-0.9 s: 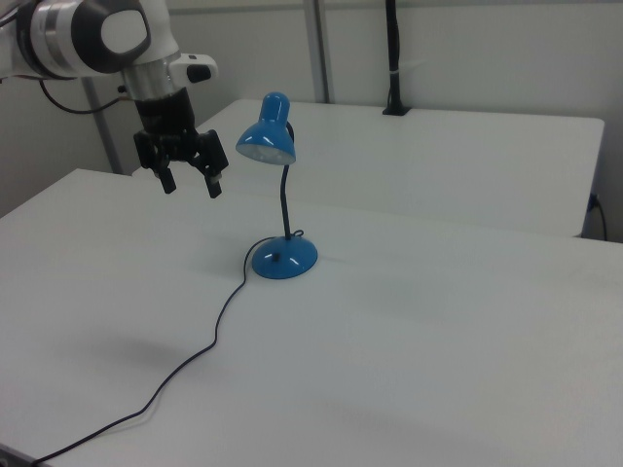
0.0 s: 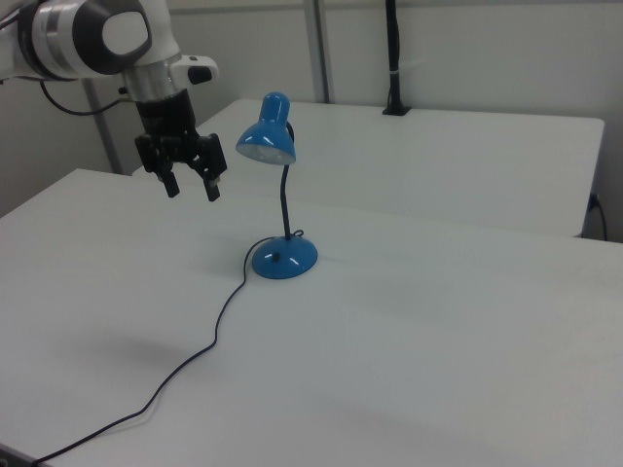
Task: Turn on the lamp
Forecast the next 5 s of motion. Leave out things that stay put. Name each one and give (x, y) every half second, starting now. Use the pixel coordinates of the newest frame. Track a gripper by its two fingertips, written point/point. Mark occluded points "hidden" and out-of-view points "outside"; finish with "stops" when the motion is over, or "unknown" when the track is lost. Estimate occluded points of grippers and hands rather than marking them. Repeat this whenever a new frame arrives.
gripper: (215, 197)/(177, 194) (201, 203)/(194, 202) (212, 211)/(211, 211) (236, 244)/(236, 244) (256, 254)/(256, 254) (271, 251)/(271, 251) (279, 253)/(278, 253) (280, 252)/(280, 252) stops

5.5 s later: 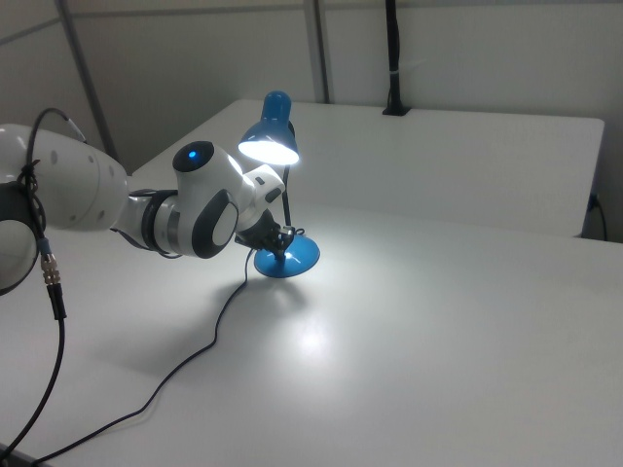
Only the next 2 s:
gripper: (283, 254)/(283, 254) (259, 268)/(259, 268) (221, 254)/(220, 254) (197, 223)/(190, 223) (209, 204)/(173, 204)

